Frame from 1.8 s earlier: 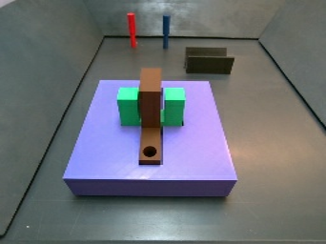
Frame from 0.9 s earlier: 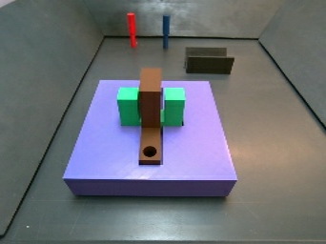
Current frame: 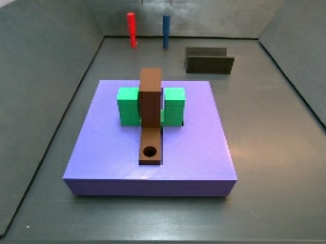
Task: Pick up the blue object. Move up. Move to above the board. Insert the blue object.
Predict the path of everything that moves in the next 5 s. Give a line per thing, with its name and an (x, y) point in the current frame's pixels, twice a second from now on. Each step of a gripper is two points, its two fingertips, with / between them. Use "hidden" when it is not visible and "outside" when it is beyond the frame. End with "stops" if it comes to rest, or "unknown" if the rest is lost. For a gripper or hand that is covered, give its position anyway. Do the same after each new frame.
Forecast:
gripper: (170, 3)/(142, 2) (177, 16)/(150, 15) (175, 22)/(149, 20) (175, 28)/(149, 25) (168, 27)/(156, 26) (168, 26)/(156, 25) (171, 26)/(159, 25) (172, 11)/(160, 10) outside outside outside

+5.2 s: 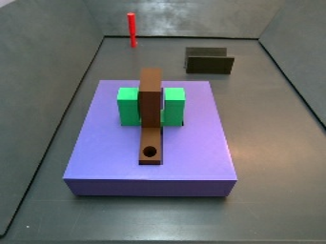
blue hexagonal peg: hidden hidden hidden (173, 43) (164, 74) (156, 106) (154, 121) (158, 119) (155, 119) (156, 122) (158, 128)
gripper: outside outside outside (189, 38)/(153, 36) (170, 83)/(135, 80) (172, 103)/(140, 100) (170, 117)/(140, 114) (173, 115)/(143, 112) (170, 114)/(141, 111) (169, 114)/(140, 111) (171, 124)/(144, 120)

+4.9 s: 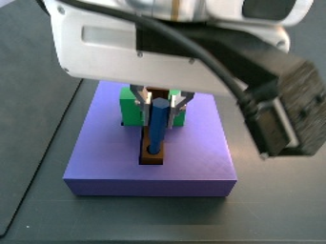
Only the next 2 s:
blue hexagonal peg: (158, 127) (156, 131) (156, 131) (158, 133) (158, 138)
gripper: (172, 122)/(144, 119) (170, 126)/(143, 123) (170, 127)/(143, 123) (172, 129)/(145, 124) (170, 137)/(144, 132)

